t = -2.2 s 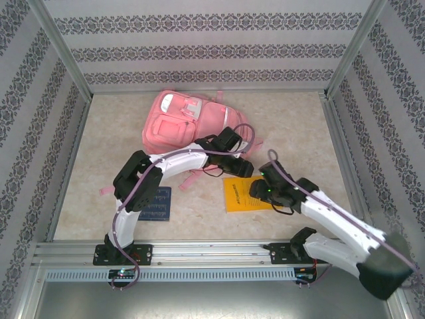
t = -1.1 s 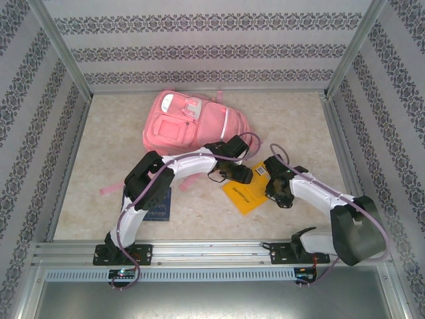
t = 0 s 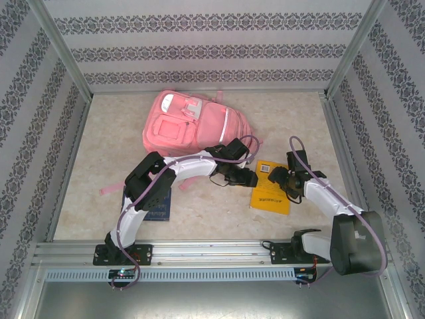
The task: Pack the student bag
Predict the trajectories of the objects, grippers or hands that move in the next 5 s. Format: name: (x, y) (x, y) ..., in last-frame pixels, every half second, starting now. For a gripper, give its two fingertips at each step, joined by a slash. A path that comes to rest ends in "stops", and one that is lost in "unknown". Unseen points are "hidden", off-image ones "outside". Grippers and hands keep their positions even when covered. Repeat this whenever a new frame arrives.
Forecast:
yellow book: (272, 187) (272, 187) (266, 186) (265, 184) (265, 182) (260, 171) (257, 158) (257, 153) (256, 151) (256, 144) (256, 147)
robot's left gripper: (245, 185)/(254, 186) (245, 184)/(255, 185) (246, 185)/(255, 186) (244, 185)/(254, 187) (244, 185)/(254, 186) (238, 161)/(250, 162) (241, 153)/(251, 149) (247, 146)/(250, 143) (248, 141)/(249, 139) (248, 135)/(249, 134) (247, 141)/(249, 138)
robot's right gripper: (274, 178)/(287, 188) (283, 177)/(297, 188) (270, 177)/(281, 186) (268, 174)/(277, 181) (269, 177)/(270, 178) (269, 168)/(270, 169) (264, 153)/(265, 154) (266, 149)/(266, 150) (266, 150)/(271, 161) (260, 139)/(262, 151) (261, 144)/(261, 146)

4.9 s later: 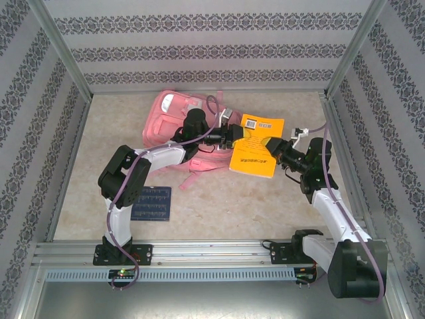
pink backpack: (195, 130) (195, 130) (195, 130) (195, 130) (195, 130) (195, 130) (195, 130) (195, 130) (197, 134) (202, 139) (206, 145)
yellow book: (257, 146) (252, 151) (246, 134) (240, 126) (240, 123) (269, 140) (271, 159) (272, 165) (272, 165) (272, 157) (273, 148)
robot's left gripper: (247, 138)/(249, 135) (248, 141)/(249, 140) (230, 121)/(231, 119) (230, 120)/(231, 118) (228, 119)/(229, 117) (226, 124)/(233, 120) (228, 120)/(237, 121) (221, 124)/(230, 125) (228, 132)/(228, 132) (226, 125)/(226, 125) (226, 133)/(227, 133)
robot's right gripper: (262, 142)/(263, 144) (256, 145)/(259, 151) (262, 148)/(261, 157) (260, 137)/(258, 148) (253, 134)/(253, 135) (277, 146)/(278, 148) (278, 163)/(280, 165) (278, 169)/(281, 170) (279, 168)/(282, 170) (286, 164)/(288, 165) (279, 152)/(280, 154)

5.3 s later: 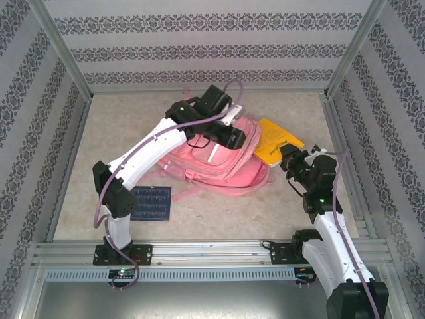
yellow book: (273, 142) (272, 142) (272, 142) (257, 157) (242, 168) (238, 154) (211, 142) hidden hidden hidden hidden
robot's left gripper: (229, 137)/(241, 142) (239, 137)/(252, 147) (250, 144)/(251, 145) (241, 133)/(241, 133) (225, 115)/(225, 115) (225, 115)/(225, 115) (228, 114)/(228, 114) (226, 107)/(227, 107) (234, 114)/(234, 115) (229, 129)/(244, 133) (149, 159)/(167, 152)
robot's right gripper: (278, 145)/(278, 148) (277, 146)/(276, 148) (277, 146)/(276, 149) (272, 156)/(272, 158) (254, 174)/(254, 176) (250, 158)/(250, 160) (209, 140)/(210, 142) (188, 127)/(195, 136) (230, 141)/(238, 149) (264, 155)/(275, 161) (223, 170)/(235, 168)

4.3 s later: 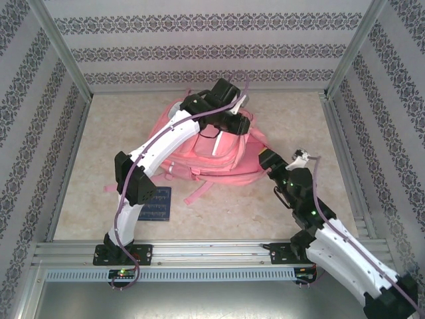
dark blue book: (146, 203) (146, 203) (146, 203) (157, 201) (164, 203) (170, 207) (171, 207) (168, 210) (163, 212) (164, 207) (168, 189)
robot's left gripper: (237, 126)/(245, 128) (184, 130)/(202, 131) (140, 189)/(157, 178) (150, 201)/(167, 189) (159, 208)/(177, 200) (148, 223)/(160, 209) (150, 224)/(161, 211) (151, 225)/(160, 212) (151, 225)/(161, 212) (151, 225)/(161, 212) (150, 200)/(163, 186)
robot's right gripper: (263, 150)/(272, 158) (242, 160)/(255, 161) (200, 179)/(212, 175) (183, 180)/(195, 176) (188, 182)/(197, 179) (179, 196)/(186, 191) (174, 196)/(183, 188) (170, 202)/(178, 195) (169, 199)/(172, 197) (170, 202)/(170, 202) (178, 177)/(178, 177)

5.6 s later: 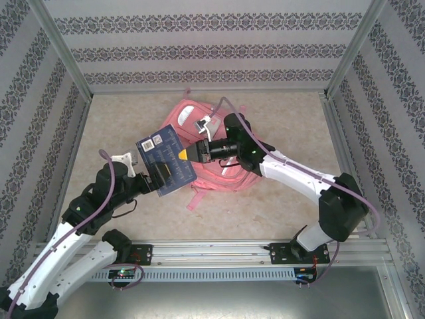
dark blue book: (167, 160) (172, 161) (177, 158) (175, 146) (179, 146) (183, 145) (186, 146) (184, 148) (217, 154) (259, 160) (284, 166)
robot's left gripper: (148, 176)/(168, 170) (172, 162)/(179, 159) (178, 158)/(179, 157) (177, 146)/(177, 145) (176, 142)/(176, 141) (174, 143)/(174, 140) (176, 145)/(176, 144) (174, 146)/(175, 145) (189, 151)/(196, 148) (222, 148)/(234, 151) (236, 154)/(241, 156)
robot's right gripper: (180, 156)/(181, 156) (186, 158)/(187, 158) (194, 152)/(196, 153) (201, 157)/(207, 162) (183, 148)/(185, 153) (191, 150)/(191, 150) (195, 150)/(197, 154) (192, 151)/(193, 152) (243, 138)/(244, 139) (283, 156)/(285, 158) (285, 168)/(287, 169)

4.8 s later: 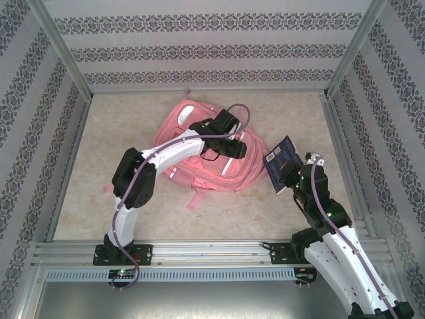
pink backpack: (209, 146) (209, 147) (205, 144) (204, 143) (203, 144) (199, 142) (202, 144) (205, 146) (208, 141) stops
dark blue book: (284, 164) (284, 167) (270, 163) (248, 157) hidden hidden hidden hidden hidden hidden hidden
robot's left gripper: (231, 150)/(242, 153) (237, 153)/(237, 153) (214, 121)/(214, 121) (213, 123)/(213, 123) (213, 123)/(213, 123) (211, 122)/(211, 122) (213, 123)/(213, 123) (224, 139)/(224, 139) (234, 134)/(234, 134) (210, 129)/(221, 121) (177, 136)/(192, 131)
robot's right gripper: (286, 165)/(289, 166) (286, 167)/(289, 169) (277, 166)/(279, 167) (250, 156)/(251, 157) (218, 143)/(219, 144) (211, 139)/(219, 146) (237, 147)/(247, 153) (271, 152)/(277, 155) (213, 178)/(219, 176) (213, 197)/(218, 191) (205, 195)/(211, 188)

